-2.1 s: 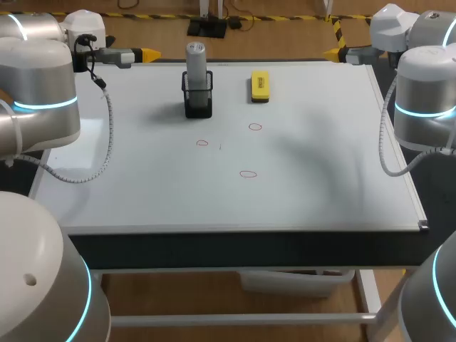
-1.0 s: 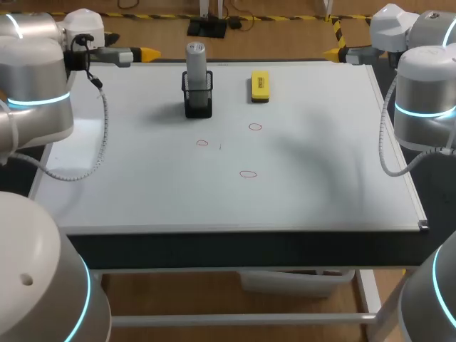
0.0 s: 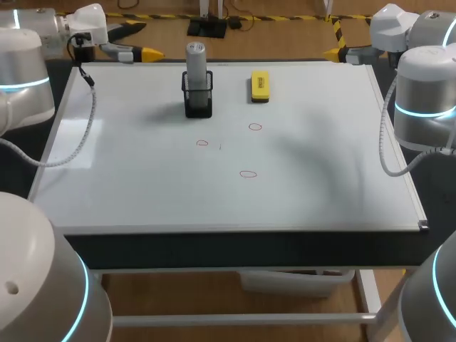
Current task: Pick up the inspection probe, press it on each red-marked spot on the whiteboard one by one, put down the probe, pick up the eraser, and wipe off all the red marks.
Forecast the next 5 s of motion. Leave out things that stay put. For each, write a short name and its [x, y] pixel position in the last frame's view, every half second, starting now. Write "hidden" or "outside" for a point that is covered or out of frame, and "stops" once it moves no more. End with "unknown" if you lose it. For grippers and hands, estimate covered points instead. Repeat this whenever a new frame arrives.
grey cylindrical inspection probe: [197, 77] [197, 77] [197, 77] [197, 77] [197, 77] [197, 77] [197, 77] [197, 77] [196, 74] [196, 71] [194, 64]
robot's left gripper: [153, 38] [165, 47] [175, 55] [192, 61] [203, 59] [206, 58] [208, 60] [207, 61] [205, 60] [204, 55] [203, 49]

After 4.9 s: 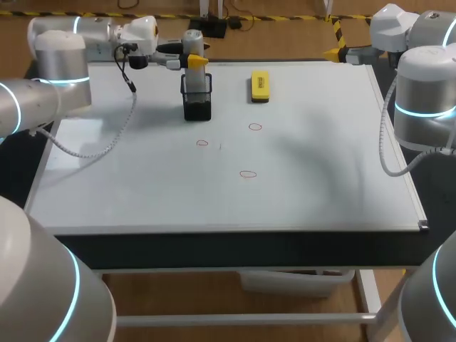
grey cylindrical inspection probe: [195, 66] [193, 56] [190, 46] [176, 36] [150, 41] [132, 50] [125, 51] stops
robot's left gripper: [203, 51] [202, 42] [199, 29] [184, 19] [157, 23] [138, 32] [131, 33] stops
robot's right gripper: [346, 39] [346, 39] [346, 39] [346, 39] [346, 39] [346, 39] [346, 39] [346, 39] [347, 50] [341, 51] [335, 45]

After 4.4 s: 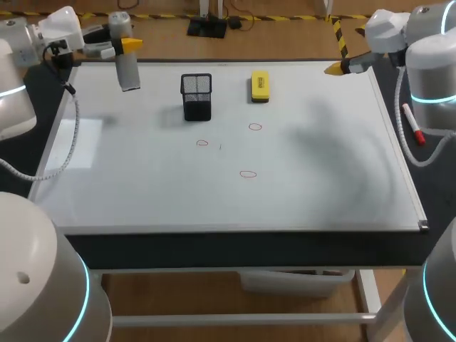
robot's right gripper: [342, 51] [336, 47] [325, 40] [313, 42] [299, 51] [301, 50] [293, 53] [277, 61] [274, 67] [265, 71] [261, 77]

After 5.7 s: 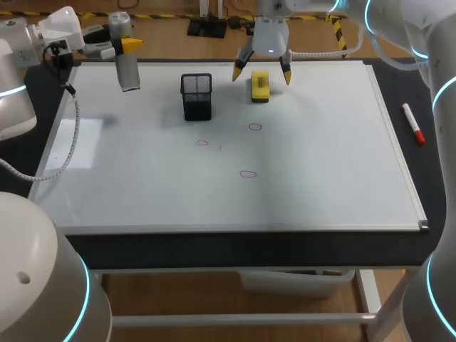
yellow whiteboard eraser: [260, 86] [260, 86] [260, 86] [265, 85] [275, 82] [297, 81] [315, 89] [333, 98] [344, 103] [348, 106] [350, 106]
robot's right gripper: [262, 82] [262, 84] [261, 85] [263, 84] [276, 80] [299, 79] [316, 87] [333, 95] [343, 100] [346, 104] [349, 103]

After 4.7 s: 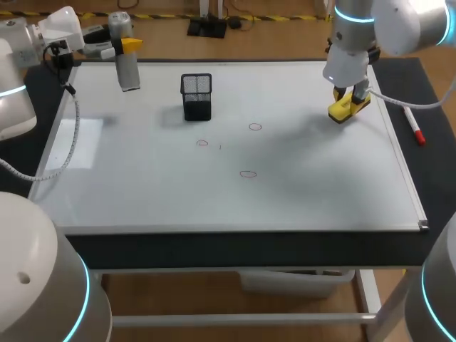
grey cylindrical inspection probe: [125, 51] [125, 51] [133, 51] [152, 68] [169, 85] [179, 97] [185, 103] [191, 106] [195, 108] [198, 108] [199, 109]
robot's left gripper: [131, 33] [131, 33] [139, 33] [162, 50] [178, 69] [187, 80] [193, 87] [201, 94] [205, 93] [207, 94] [208, 95]

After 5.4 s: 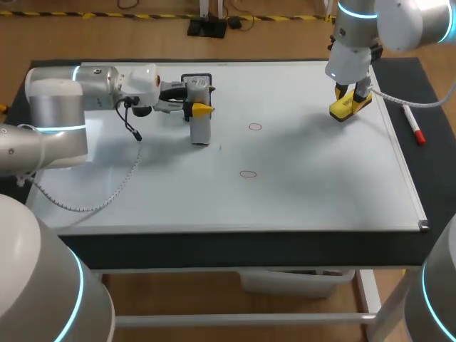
grey cylindrical inspection probe: [199, 110] [199, 110] [199, 110] [191, 99] [170, 88] [139, 79] [116, 75] [104, 75] stops
yellow whiteboard eraser: [351, 105] [351, 105] [351, 105] [351, 105] [351, 105] [351, 105] [351, 105] [350, 105] [341, 105] [314, 106] [294, 109]
robot's left gripper: [208, 97] [208, 97] [207, 96] [201, 84] [177, 71] [144, 61] [119, 58] [107, 56] stops
robot's right gripper: [349, 103] [349, 103] [349, 103] [349, 103] [349, 103] [349, 103] [349, 103] [349, 103] [343, 103] [316, 104] [281, 109]

